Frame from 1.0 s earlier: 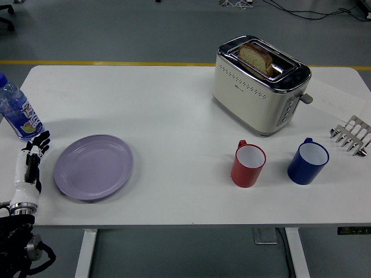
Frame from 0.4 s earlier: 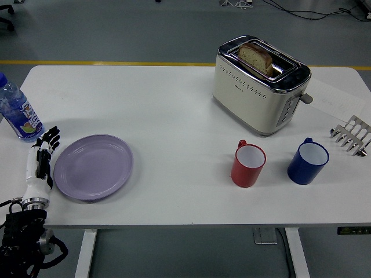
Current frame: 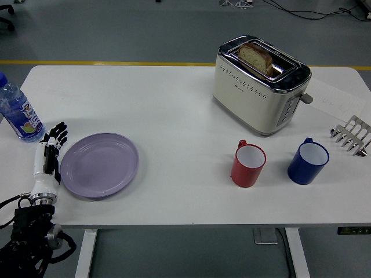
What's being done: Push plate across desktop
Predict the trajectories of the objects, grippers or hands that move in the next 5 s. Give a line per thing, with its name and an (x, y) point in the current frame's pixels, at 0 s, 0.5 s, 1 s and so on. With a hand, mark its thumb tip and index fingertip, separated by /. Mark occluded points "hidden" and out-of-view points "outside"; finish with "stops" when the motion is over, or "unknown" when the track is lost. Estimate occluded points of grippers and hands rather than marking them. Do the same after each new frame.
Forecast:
purple plate: (100, 165) (108, 163) (119, 159) (131, 157) (142, 156) (147, 156) (159, 159) (169, 162) (177, 167) stops
black and white robot hand: (47, 134)/(63, 123) (57, 132)/(73, 120) (70, 132)/(87, 121) (82, 132)/(99, 121) (95, 129)/(111, 118) (101, 129)/(117, 118) (115, 129)/(132, 120) (126, 129)/(143, 120) (137, 131)/(155, 123) (123, 122)/(140, 115) (80, 106)/(96, 100)

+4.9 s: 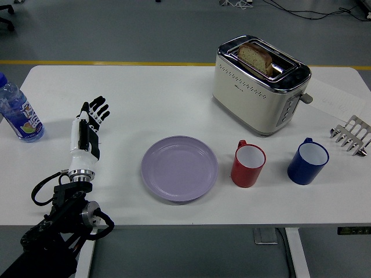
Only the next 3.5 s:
black and white robot hand: (86, 104)/(101, 97) (56, 113)/(76, 109) (37, 134)/(57, 127) (30, 133)/(51, 126) (28, 134)/(49, 126) (32, 137)/(53, 129) (35, 137)/(55, 130) (32, 140)/(52, 133)

